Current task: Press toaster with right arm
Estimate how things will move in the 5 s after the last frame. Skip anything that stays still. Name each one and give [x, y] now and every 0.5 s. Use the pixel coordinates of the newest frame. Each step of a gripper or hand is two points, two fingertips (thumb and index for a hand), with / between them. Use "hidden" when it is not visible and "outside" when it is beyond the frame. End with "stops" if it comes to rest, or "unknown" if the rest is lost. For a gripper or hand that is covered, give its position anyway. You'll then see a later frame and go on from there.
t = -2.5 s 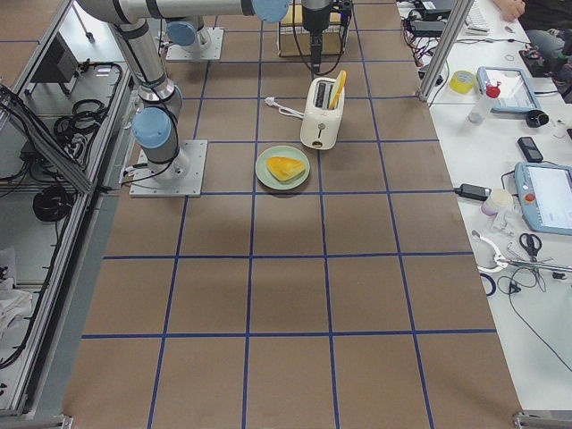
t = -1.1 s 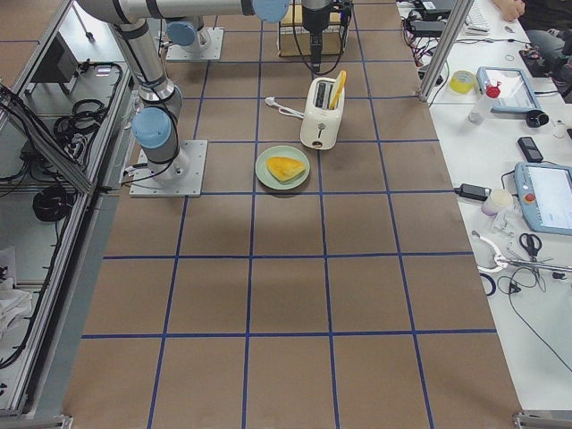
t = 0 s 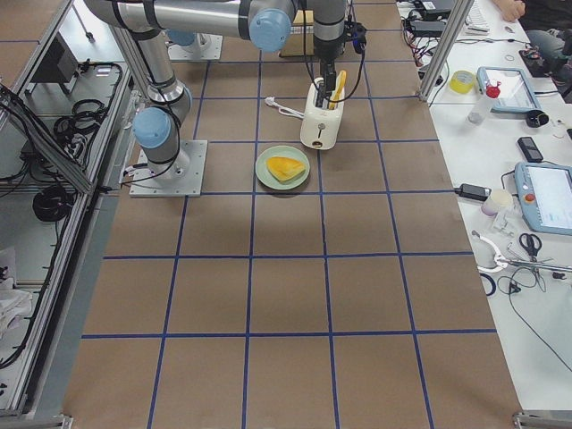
black robot gripper: [325, 99]/[328, 99] [329, 107]/[331, 107] [328, 115]/[330, 115] [326, 121]/[328, 121] [323, 123]/[326, 123] [321, 125]/[323, 125] [320, 126]/[323, 126] [320, 127]/[323, 127] [320, 128]/[323, 128] [320, 130]/[322, 130] [319, 135]/[322, 135]
person's hand: [517, 18]/[508, 20] [517, 18]/[508, 20] [517, 18]/[508, 20] [517, 18]/[509, 20] [518, 18]/[511, 21] [519, 18]/[514, 22] [522, 18]/[520, 23] [521, 16]/[516, 22] [520, 14]/[513, 22] [519, 14]/[510, 22] [516, 15]/[507, 22]

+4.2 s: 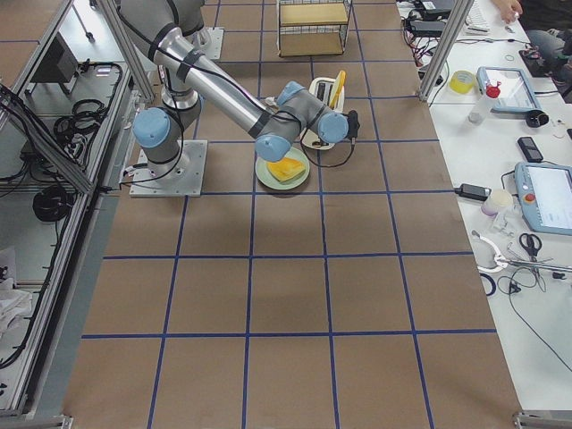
black robot gripper: [320, 128]/[323, 128] [319, 132]/[322, 132] [319, 136]/[321, 136] [318, 139]/[321, 139] [318, 139]/[321, 139] [319, 134]/[322, 134] [319, 121]/[321, 121] [318, 108]/[321, 108] [318, 95]/[321, 95] [317, 83]/[319, 83] [315, 70]/[318, 70]

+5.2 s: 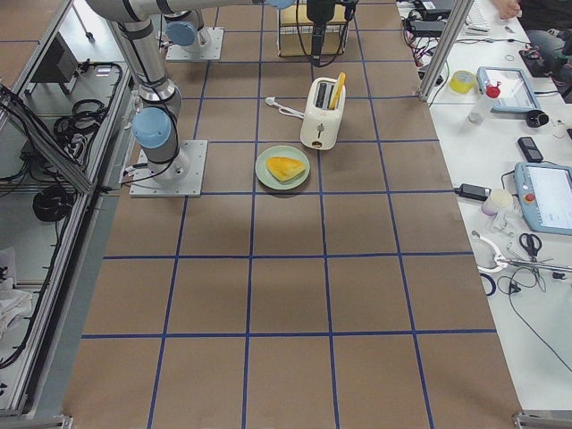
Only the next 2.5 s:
black robot gripper: [315, 65]/[317, 65] [318, 70]/[320, 70] [318, 75]/[321, 75] [317, 79]/[320, 79] [316, 77]/[319, 77] [315, 74]/[318, 74]

